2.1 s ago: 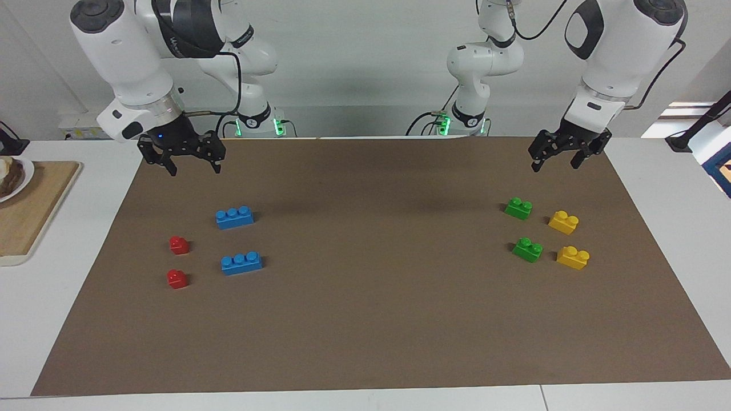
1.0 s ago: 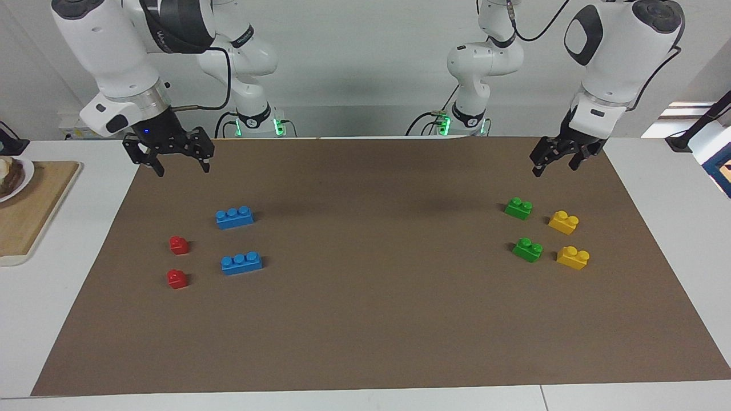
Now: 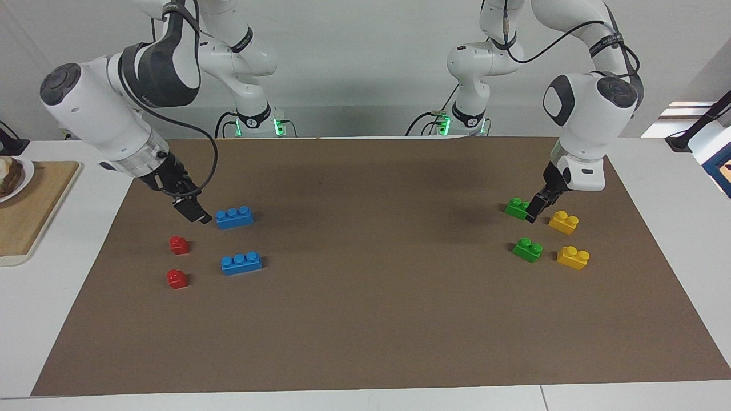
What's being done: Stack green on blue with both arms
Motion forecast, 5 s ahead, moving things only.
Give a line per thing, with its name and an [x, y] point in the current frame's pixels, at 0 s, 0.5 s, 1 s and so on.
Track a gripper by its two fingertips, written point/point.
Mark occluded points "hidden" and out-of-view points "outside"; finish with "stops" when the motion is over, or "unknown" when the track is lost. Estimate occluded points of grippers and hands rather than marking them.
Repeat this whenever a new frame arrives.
blue brick: [241, 264] [241, 264] [241, 264] [241, 264] [241, 264] [241, 263] [241, 260] [246, 253] [278, 250] [325, 248] [346, 249]
green brick: [527, 250] [527, 250] [527, 250] [527, 250] [527, 250] [527, 250] [527, 250] [527, 248] [521, 241] [486, 226] [445, 213]
robot's left gripper: [531, 220]/[550, 203] [538, 241]/[546, 219] [535, 253]/[540, 229] [531, 261]/[537, 236] [531, 263]/[537, 238] [533, 265]/[538, 241] [530, 263]/[533, 248] [532, 260]/[534, 252] [529, 253]/[530, 242] [496, 234]/[495, 223] [453, 224]/[451, 213]
robot's right gripper: [199, 195]/[208, 220] [215, 222]/[214, 252] [216, 239]/[213, 269] [225, 241]/[226, 271] [226, 242]/[229, 270] [227, 244]/[230, 272] [230, 253]/[231, 269] [229, 257]/[230, 267] [273, 248]/[274, 260] [326, 243]/[326, 255] [339, 248]/[339, 258]

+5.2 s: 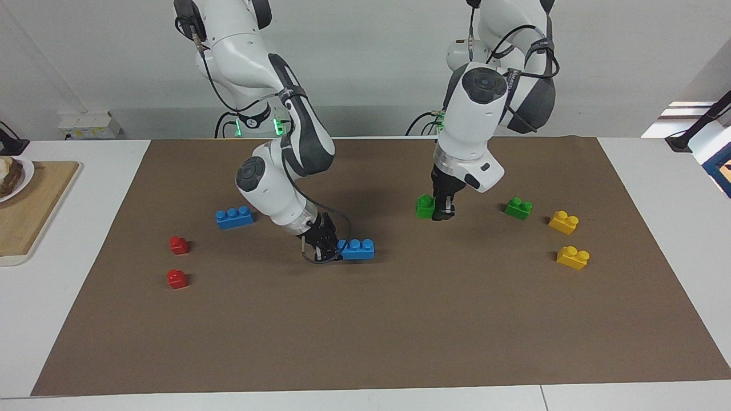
blue brick: [355, 250] [370, 256] stops
green brick: [428, 208] [403, 208] [386, 227] [380, 236] [377, 243] [376, 245] stops
robot's left gripper: [438, 220]/[437, 209] [413, 220]/[411, 210] [395, 238]/[393, 228] [389, 250]/[387, 240] [386, 254]/[384, 244] [383, 255]/[382, 246] [383, 257]/[382, 248] stops
robot's right gripper: [340, 248]/[340, 259] [354, 253]/[354, 263] stops

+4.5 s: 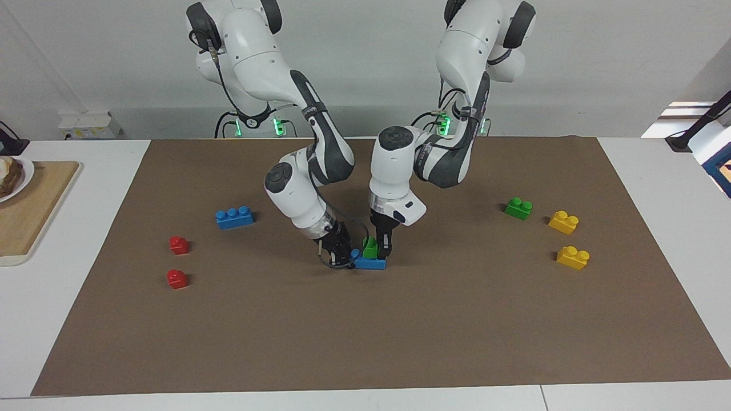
robot's left gripper: [381, 260]/[380, 250] [381, 260]/[380, 251] [381, 262]/[380, 253] [393, 272]/[391, 255] [414, 245]/[409, 220] [447, 220]/[443, 194] [519, 193]/[514, 167] [553, 181]/[574, 160] [554, 166]/[590, 158] [540, 162]/[576, 159] [545, 157]/[580, 155]
robot's right gripper: [353, 258]/[353, 268] [353, 258]/[353, 268] [353, 257]/[353, 267] [351, 252]/[350, 273] [350, 248]/[348, 275] [345, 250]/[342, 276] [286, 255]/[285, 282] [237, 243]/[250, 264] [195, 204]/[226, 213] [181, 162]/[220, 162] [182, 163]/[223, 164]

